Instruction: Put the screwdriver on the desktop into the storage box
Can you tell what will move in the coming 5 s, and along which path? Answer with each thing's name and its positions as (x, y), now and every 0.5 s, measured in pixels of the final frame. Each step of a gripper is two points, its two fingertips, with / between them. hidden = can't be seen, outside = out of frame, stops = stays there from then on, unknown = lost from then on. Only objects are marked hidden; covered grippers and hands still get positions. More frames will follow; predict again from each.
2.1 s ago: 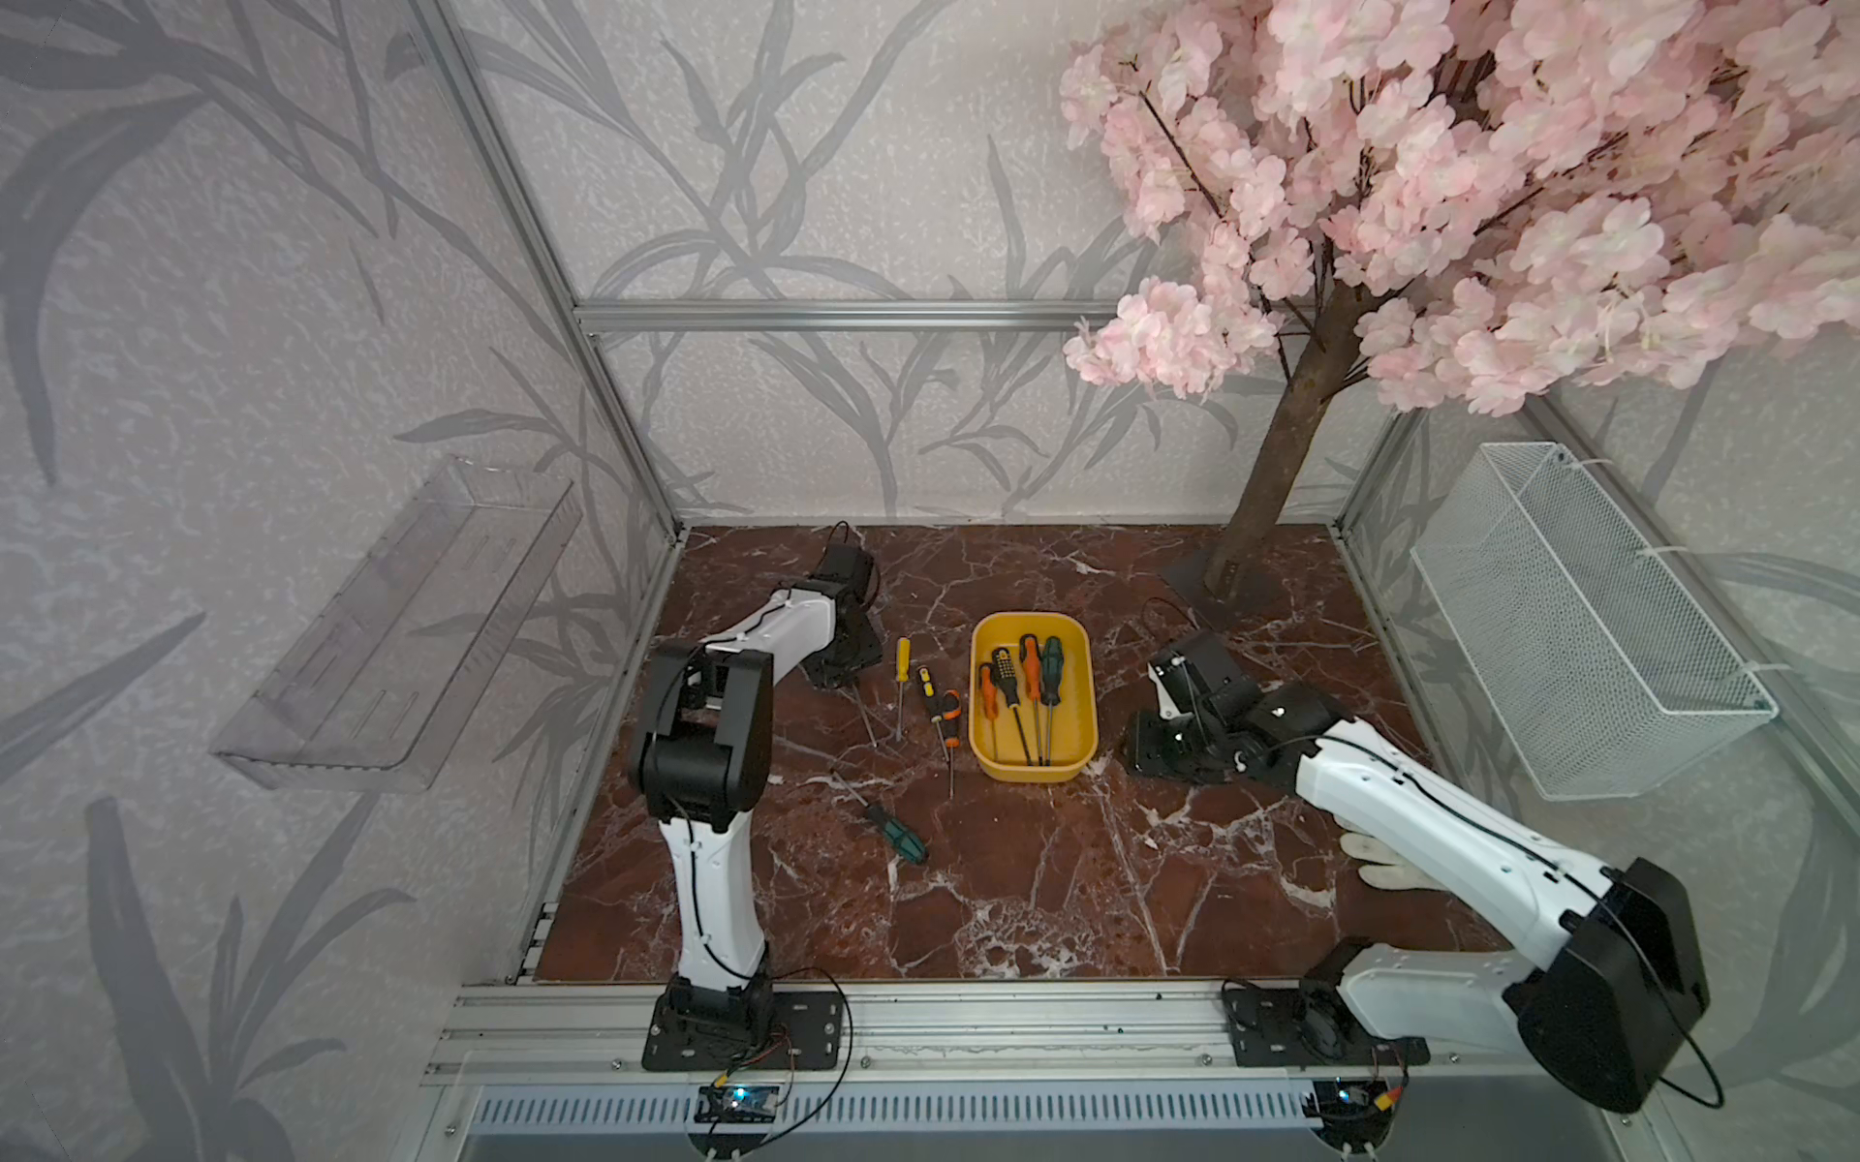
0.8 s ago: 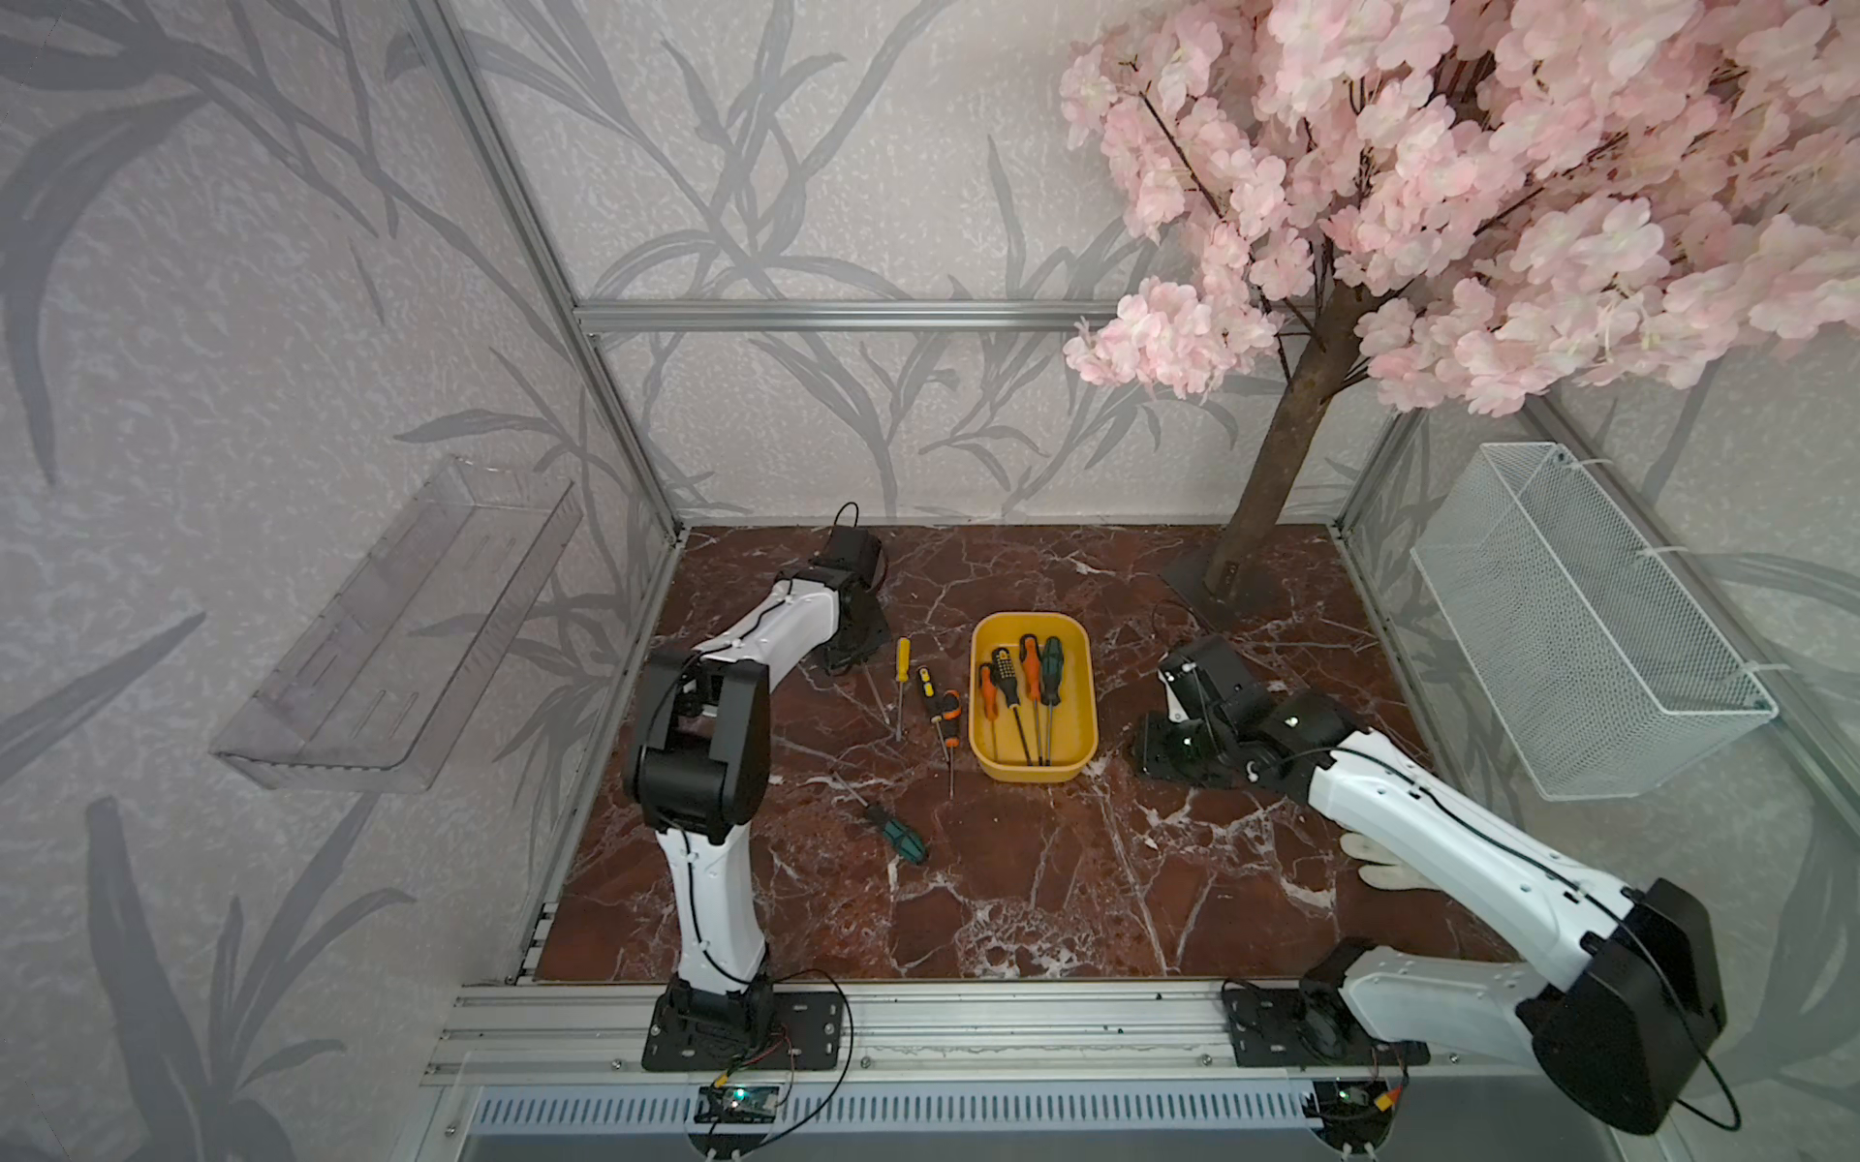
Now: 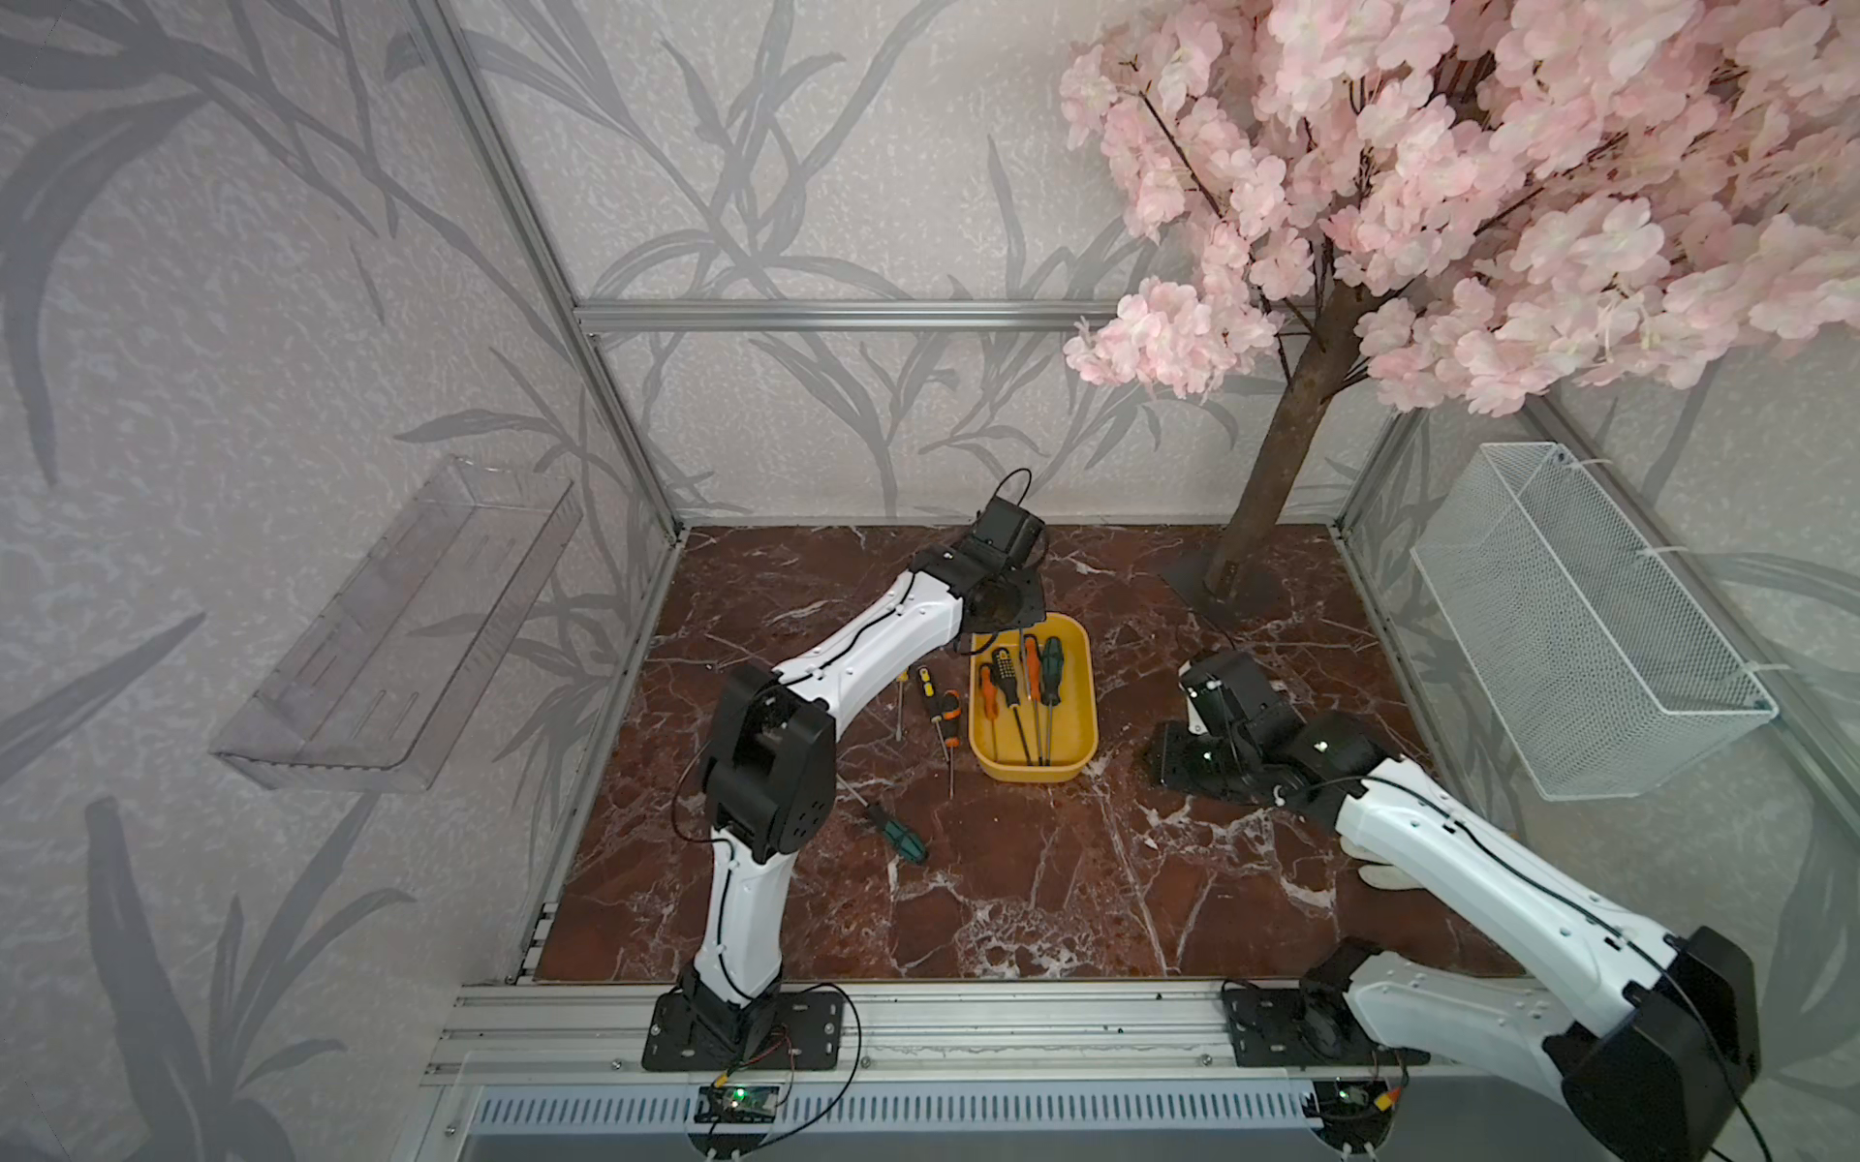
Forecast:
black-handled screwdriver: (1023, 633) (1067, 680) stops
robot's left gripper: (1016, 610)/(1028, 607) (1060, 659)/(1072, 659) (1069, 666)/(1083, 665) (1064, 673)/(1086, 672) (1055, 647)/(1088, 646) (1000, 661)/(1036, 658) (939, 672)/(974, 665) (927, 684)/(954, 677) (935, 695)/(956, 690) (937, 707)/(956, 702) (943, 708)/(963, 703)
robot's right gripper: (1141, 759)/(1173, 766) (1150, 759)/(1182, 766) (1152, 758)/(1184, 766) (1152, 758)/(1184, 766) (1147, 757)/(1181, 765) (1129, 747)/(1162, 754) (1106, 738)/(1139, 744) stops

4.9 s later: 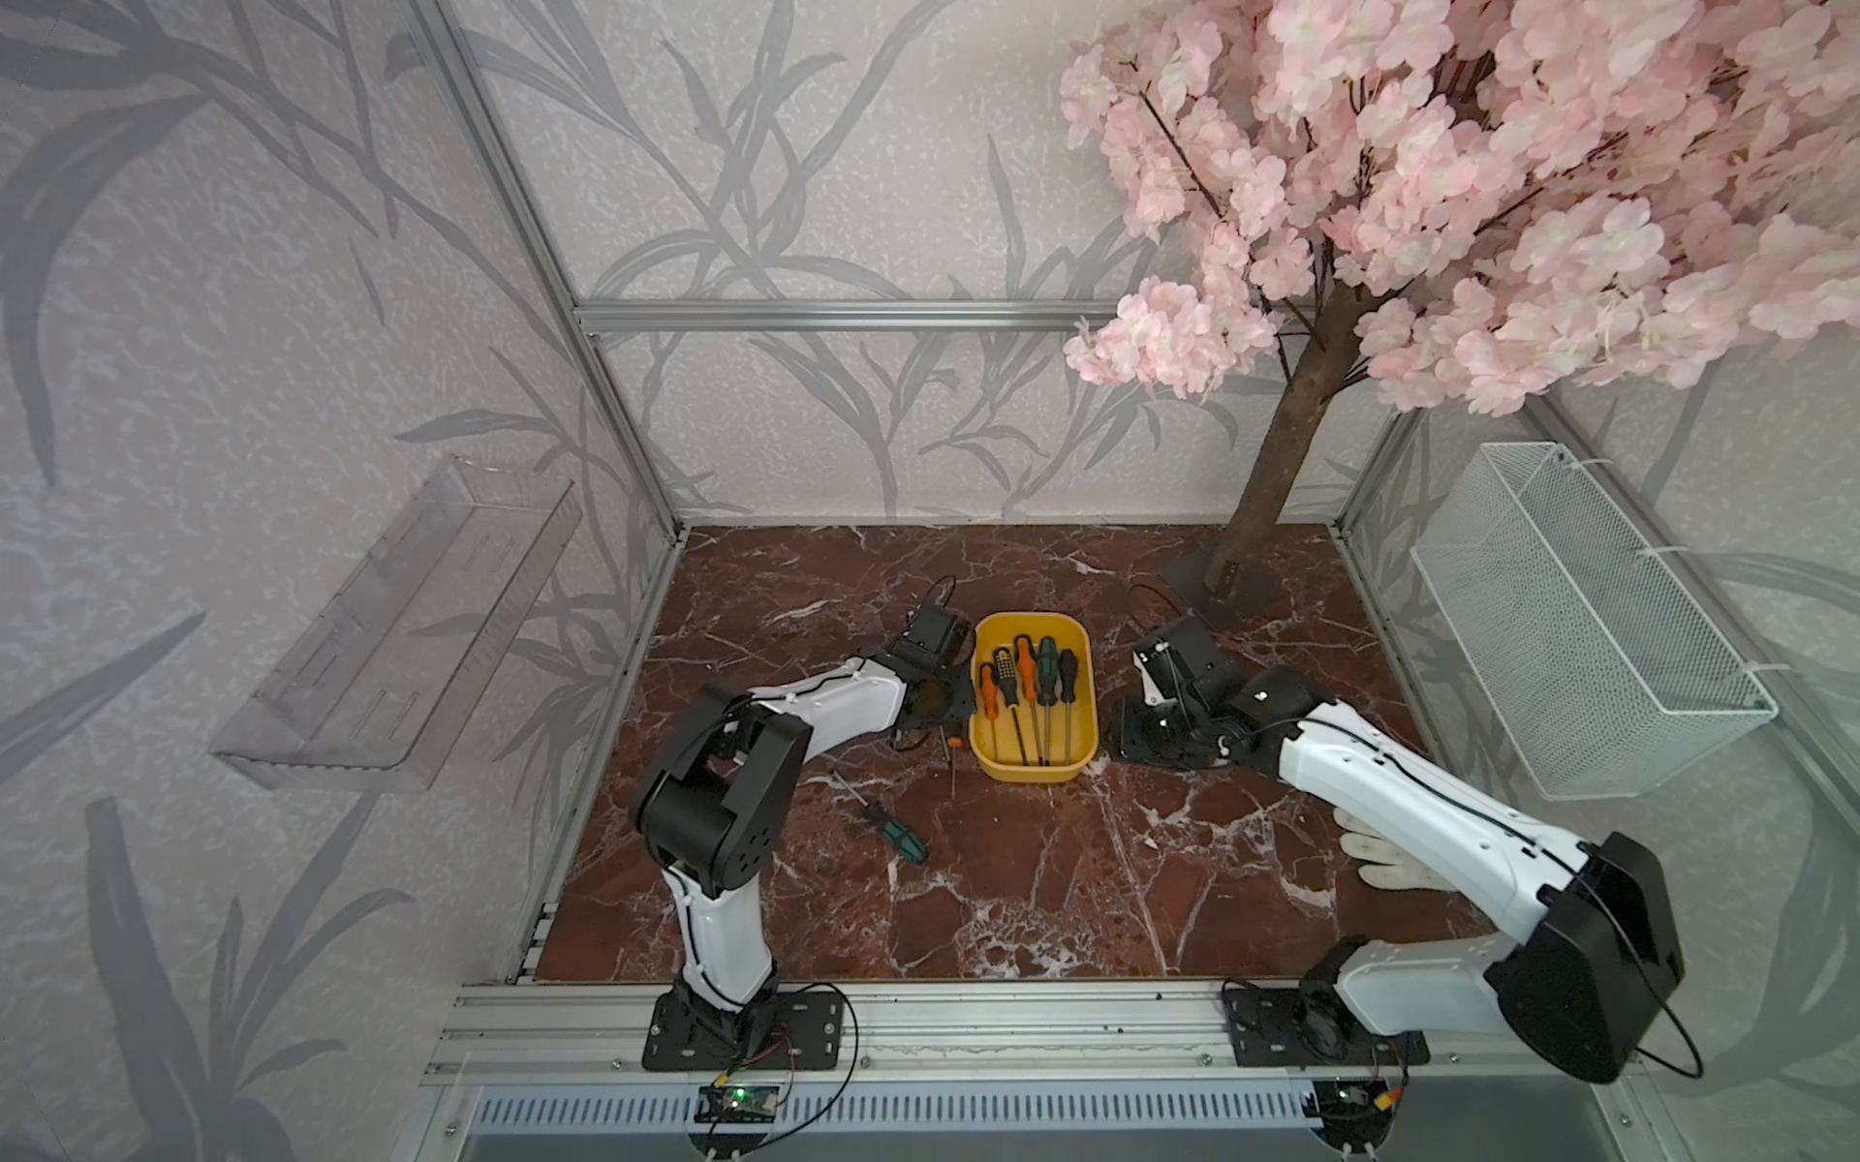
short orange and black screwdriver: (953, 744) (956, 744) (953, 753) (950, 758) (950, 755) (965, 726) (999, 669) (1055, 673) (1074, 686) stops
robot's left gripper: (943, 707)/(962, 702) (943, 713)/(967, 707) (948, 730)/(968, 725) (946, 738)/(964, 734) (943, 738)/(960, 736) (942, 715)/(959, 714) (992, 644)/(1009, 641) (1048, 660)/(1064, 657) (1060, 668)/(1075, 665) (1059, 669)/(1088, 664) (1024, 651)/(1068, 644)

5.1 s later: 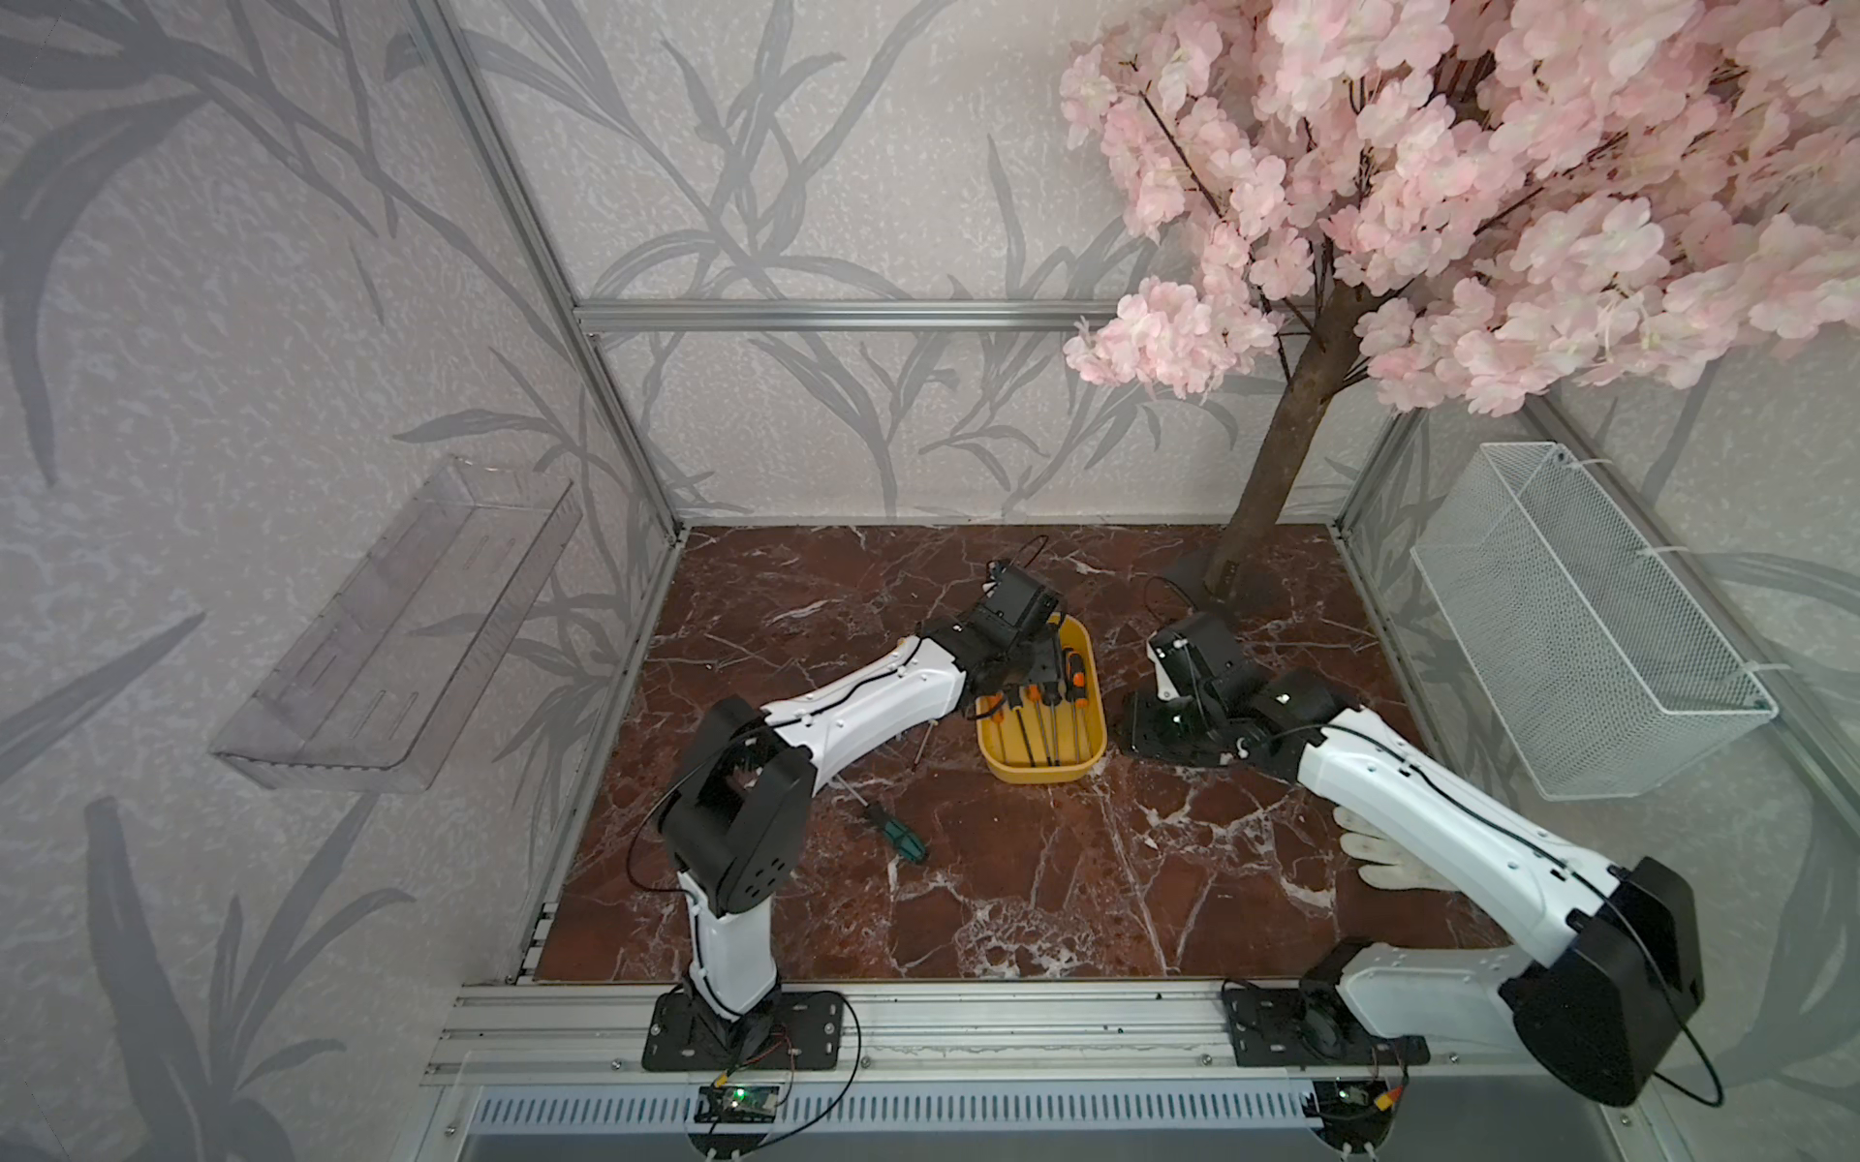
black and yellow screwdriver: (939, 709) (939, 709) (939, 709) (939, 709) (939, 709) (939, 709) (939, 708) (944, 694) (966, 654) (1007, 650) (1017, 676)
robot's left gripper: (1007, 658)/(1053, 651) (926, 697)/(973, 687) (894, 707)/(938, 696) (902, 698)/(942, 690) (918, 691)/(955, 685) (925, 699)/(959, 694) (935, 697)/(956, 694) (935, 686)/(952, 685) (963, 635)/(981, 632) (1013, 635)/(1031, 632) (1020, 660)/(1037, 657)
robot's right gripper: (1110, 731)/(1144, 738) (1070, 731)/(1104, 735) (1064, 732)/(1098, 736) (1066, 735)/(1101, 738) (1072, 740)/(1106, 744) (1074, 744)/(1109, 747) (1079, 744)/(1114, 747) (1083, 744)/(1117, 748) (1086, 745)/(1121, 749) (1096, 748)/(1130, 752) (1105, 746)/(1139, 751)

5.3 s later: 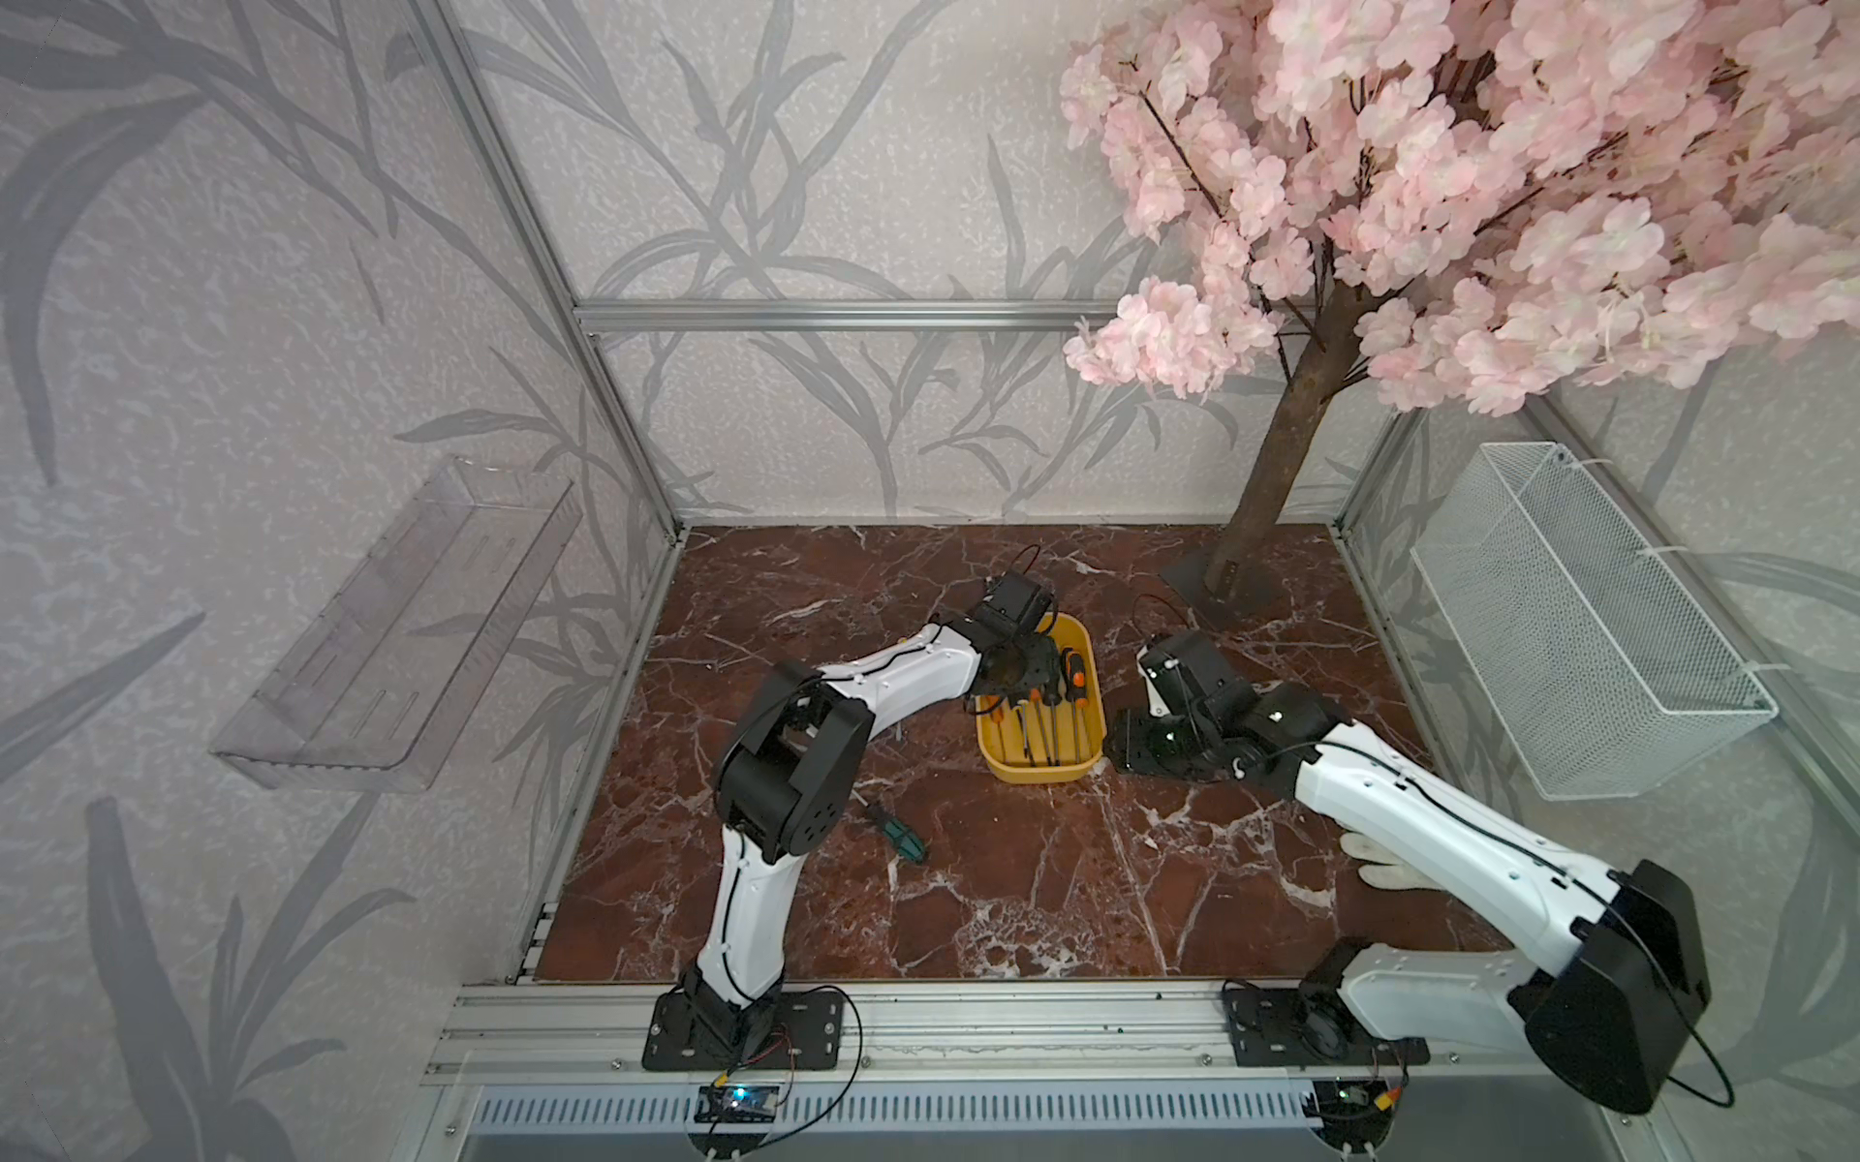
green-handled screwdriver: (889, 828) (889, 828) (889, 828) (889, 828) (889, 828) hidden hidden hidden (939, 749) (936, 758) (927, 773)
robot's left gripper: (1017, 673)/(1034, 669) (1010, 675)/(1042, 668) (995, 649)/(1038, 642) (897, 705)/(943, 694) (872, 813)/(913, 800) (892, 872)/(933, 860) (912, 849)/(958, 839) (904, 772)/(959, 761) (922, 697)/(978, 687) (929, 711)/(982, 701) (913, 740)/(970, 729)
robot's right gripper: (1105, 746)/(1139, 751) (1105, 746)/(1139, 751) (1095, 738)/(1131, 744) (1045, 731)/(1080, 731) (1014, 749)/(1049, 746) (1016, 754)/(1050, 750) (1022, 755)/(1056, 752) (1037, 759)/(1071, 757) (1046, 761)/(1081, 759) stops

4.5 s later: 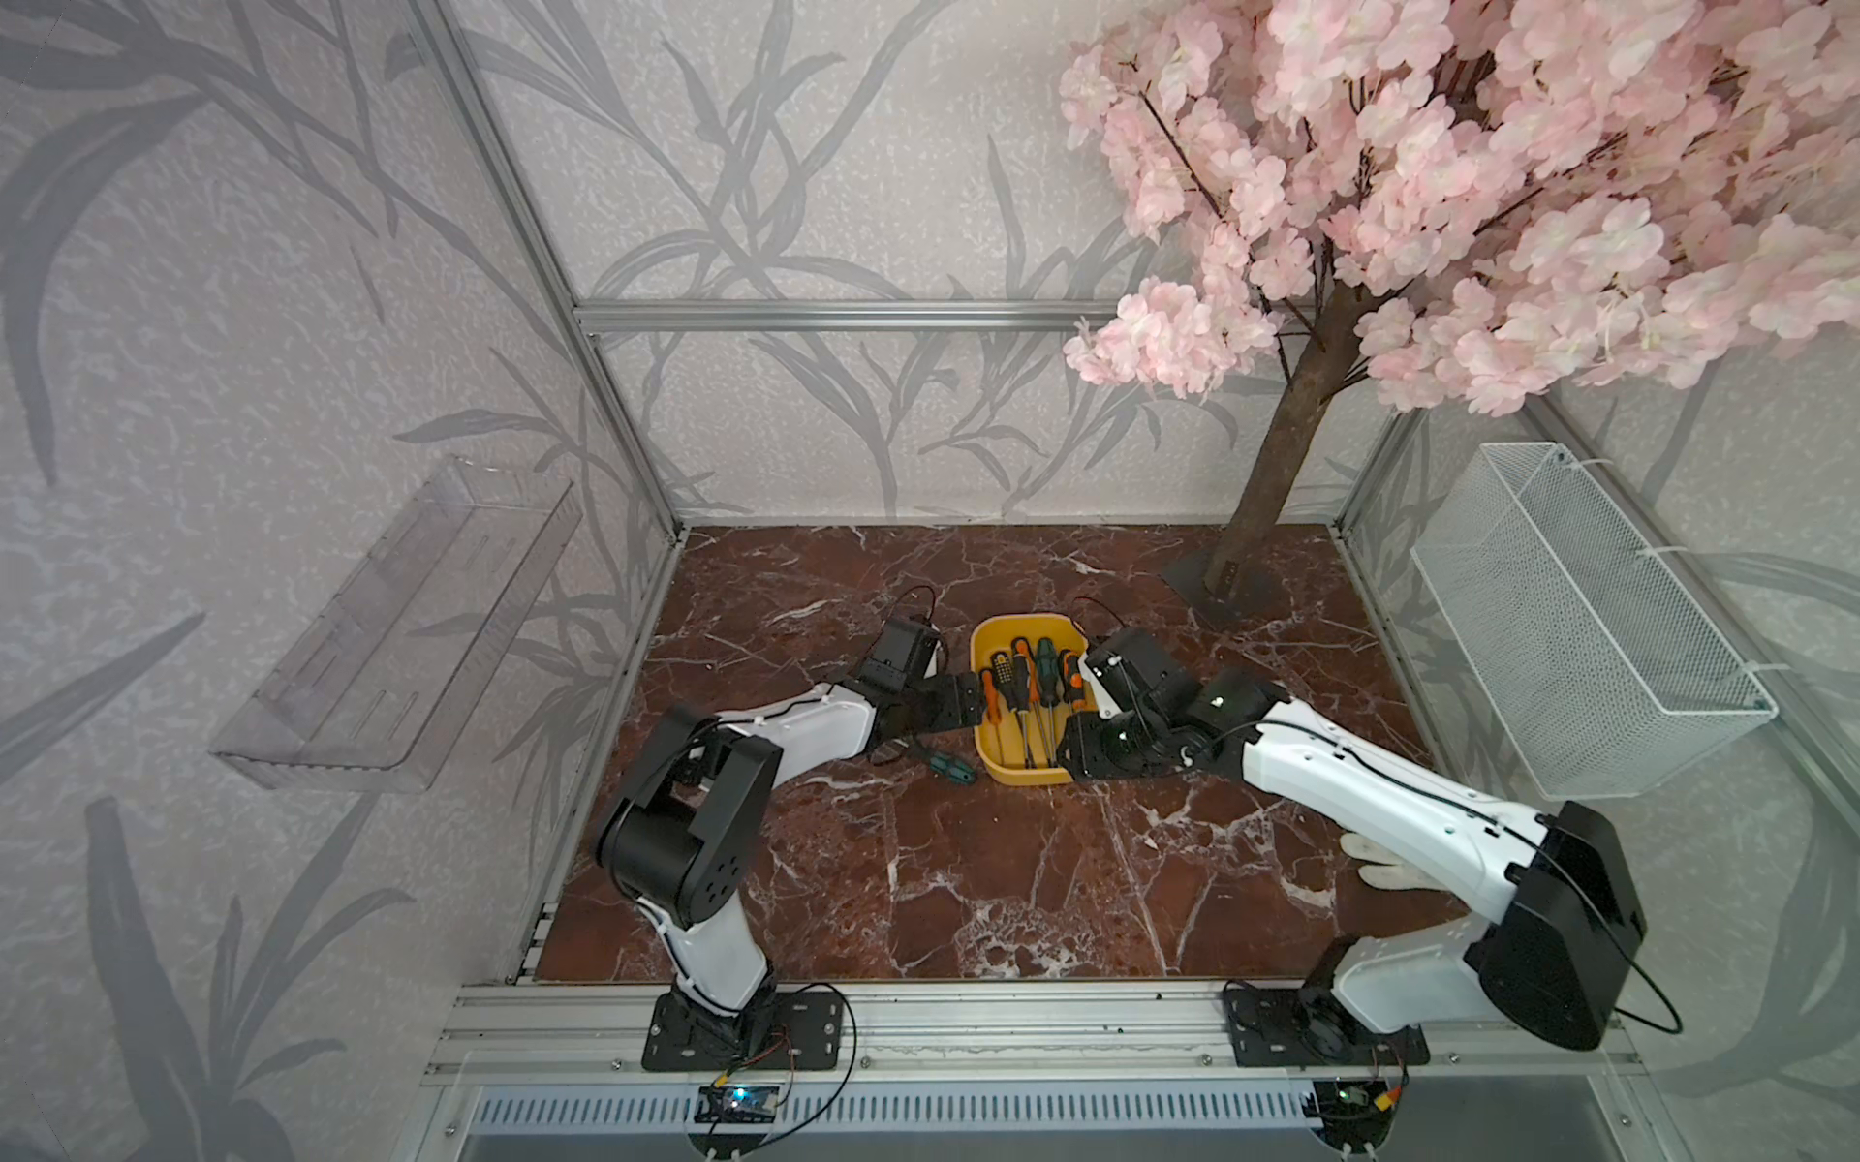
green-handled screwdriver: (936, 758) (927, 773) (923, 778) (920, 782) (919, 774) (920, 758) (921, 742) (940, 704) (963, 674) (971, 674) (988, 670)
robot's left gripper: (929, 711)/(982, 701) (913, 740)/(970, 729) (890, 744)/(942, 729) (868, 799)/(913, 780) (885, 776)/(913, 763) (892, 773)/(907, 766) (885, 746)/(901, 737) (918, 672)/(930, 661) (944, 654)/(953, 641) stops
robot's right gripper: (1058, 756)/(1093, 756) (1053, 756)/(1087, 757) (1051, 758)/(1085, 759) (1049, 760)/(1083, 760) (1049, 760)/(1083, 760) (1050, 761)/(1084, 761) (1034, 767)/(1068, 765) (981, 788)/(1010, 756) (948, 728)/(982, 686) (952, 686)/(987, 653) (963, 675)/(985, 656)

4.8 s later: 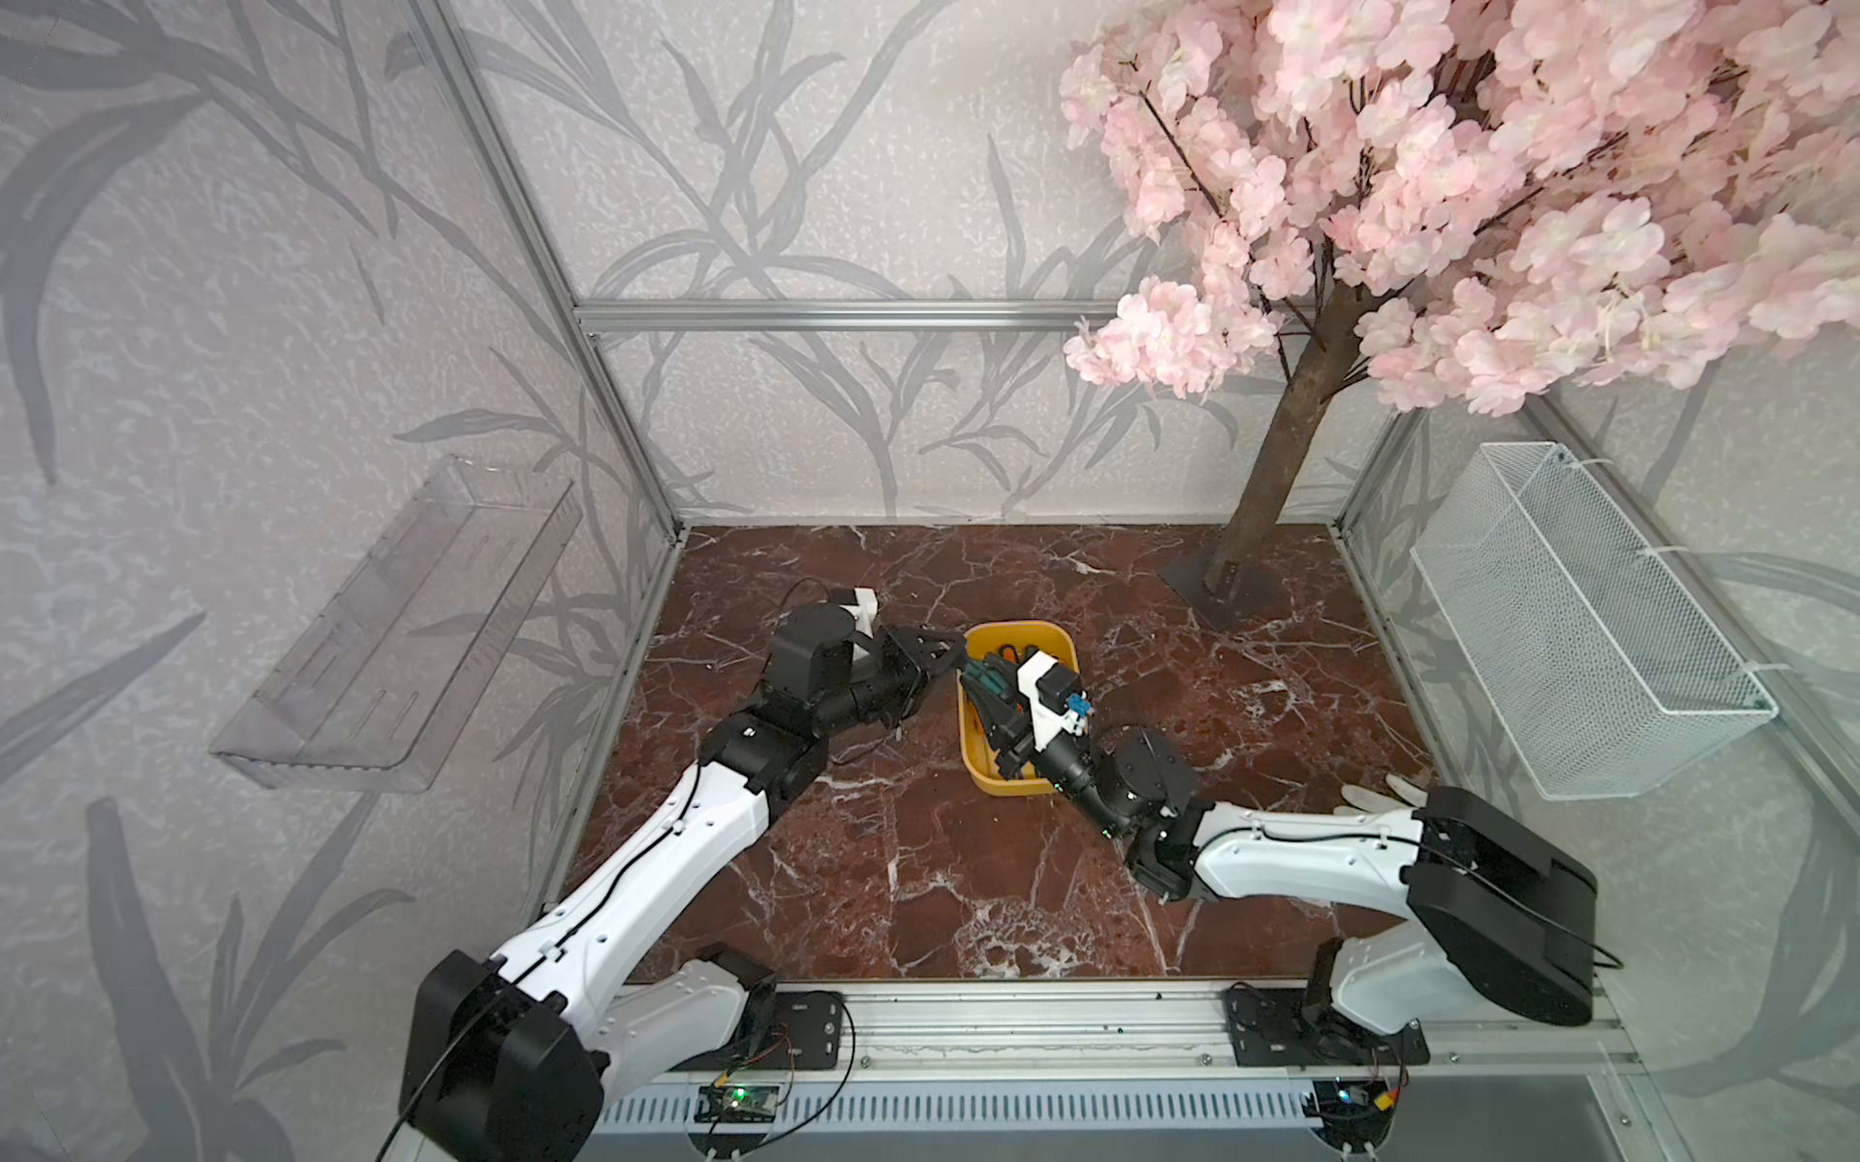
green-handled screwdriver: (976, 674) (1006, 663) (1035, 653) (1032, 665) (1026, 677) (1032, 700) stops
thin yellow screwdriver: hidden hidden (901, 674) (901, 674) (901, 674) (901, 674) (901, 674) (901, 674) (902, 675) (910, 679) (939, 667)
robot's left gripper: (957, 655)/(963, 642) (930, 667)/(951, 629) (891, 673)/(916, 639) (889, 695)/(913, 662) (890, 699)/(914, 666) (891, 705)/(917, 673) (890, 668)/(922, 643) (896, 638)/(927, 623) (891, 653)/(916, 644) (898, 658)/(907, 655) (921, 608)/(931, 605)
robot's right gripper: (962, 677)/(984, 659) (1012, 600)/(1036, 590) (1045, 599)/(1065, 604) (1022, 651)/(1042, 659) (1011, 663)/(1031, 671) (1007, 652)/(1044, 667) (1046, 633)/(1085, 645) (1106, 713)/(1147, 724) (1134, 734)/(1175, 745) stops

